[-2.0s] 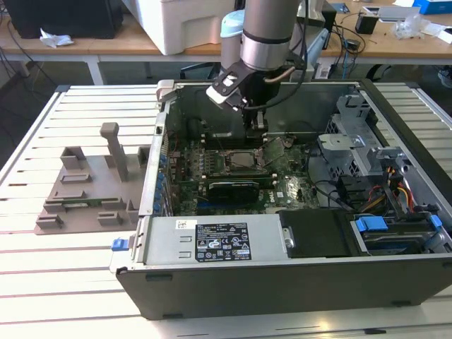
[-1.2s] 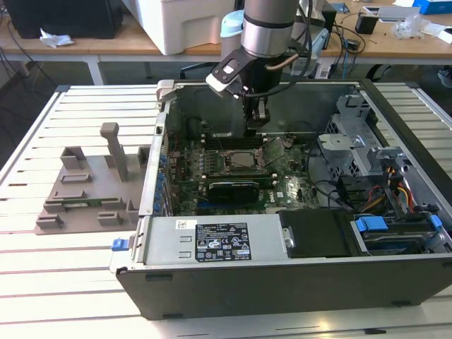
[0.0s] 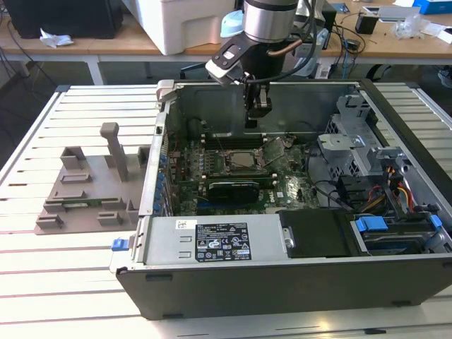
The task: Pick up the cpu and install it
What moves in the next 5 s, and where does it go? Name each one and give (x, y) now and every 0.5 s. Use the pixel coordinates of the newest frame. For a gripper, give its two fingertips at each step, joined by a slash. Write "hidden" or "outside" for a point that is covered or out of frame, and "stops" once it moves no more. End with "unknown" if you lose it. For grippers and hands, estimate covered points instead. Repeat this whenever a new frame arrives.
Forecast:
gripper: (250, 127)/(250, 126) (250, 126)/(250, 126) (252, 126)/(252, 126) (269, 126)/(269, 126) (277, 126)/(277, 126) (282, 126)/(282, 126) (288, 126)/(288, 125) (292, 126)/(292, 125) (297, 125)/(297, 125) (302, 125)/(301, 125) (307, 125)/(307, 125)

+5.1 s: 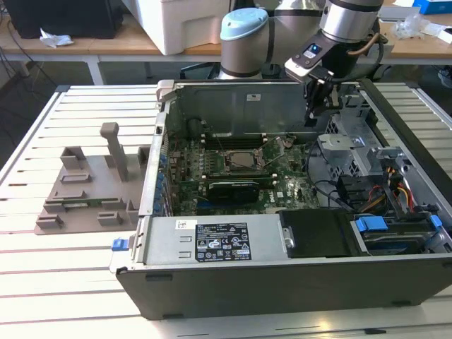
gripper: (308, 125)/(308, 125) (314, 124)/(314, 124) (318, 124)/(318, 124) (321, 124)/(321, 124) (324, 124)/(324, 124) (327, 125)/(327, 124) (330, 125)/(329, 125) (329, 126)/(329, 126) (313, 128)/(313, 128) (310, 132)/(310, 132) (309, 136)/(309, 136)

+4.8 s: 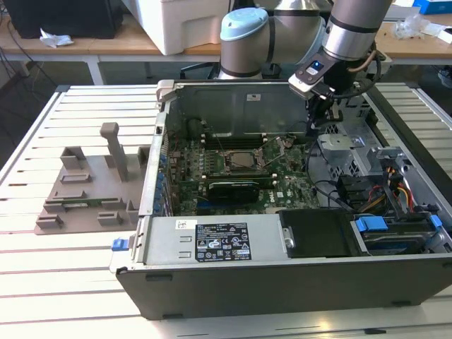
gripper: (310, 134)/(310, 134) (309, 137)/(309, 137) (308, 139)/(308, 139) (308, 141)/(308, 141) (307, 142)/(307, 142) (307, 144)/(307, 143) (307, 145)/(306, 145) (297, 145)/(297, 145) (295, 146)/(295, 145) (292, 146)/(292, 145) (288, 146)/(288, 145)

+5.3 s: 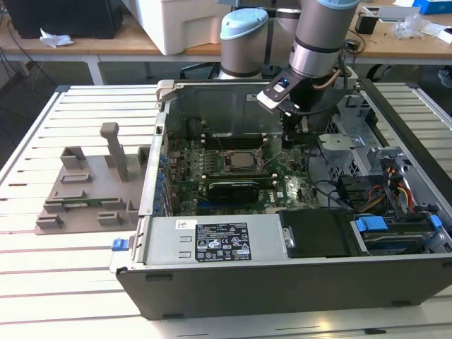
metal CPU socket retention plate: (270, 150) (268, 150) (266, 149) (264, 148) (261, 147) (258, 147) (242, 158) stops
gripper: (285, 146)/(285, 145) (283, 146)/(283, 145) (280, 146)/(280, 146) (278, 146)/(278, 145) (272, 146)/(272, 146) (268, 146)/(268, 146) (262, 146)/(262, 146) (253, 148)/(253, 148) (239, 152)/(239, 152) (230, 157)/(230, 157) (227, 158)/(227, 158)

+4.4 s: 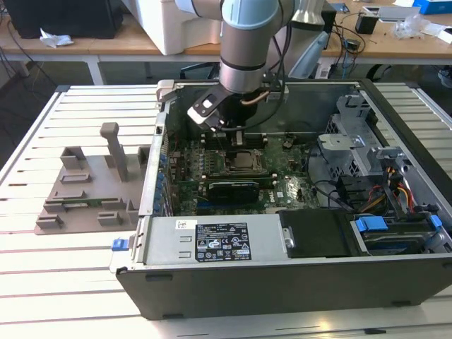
gripper: (231, 156)/(231, 156) (228, 158)/(228, 158) (227, 159)/(227, 159) (231, 159)/(231, 159) (237, 156)/(237, 156) (250, 156)/(250, 156) (255, 150)/(255, 150) (255, 144)/(255, 144) stops

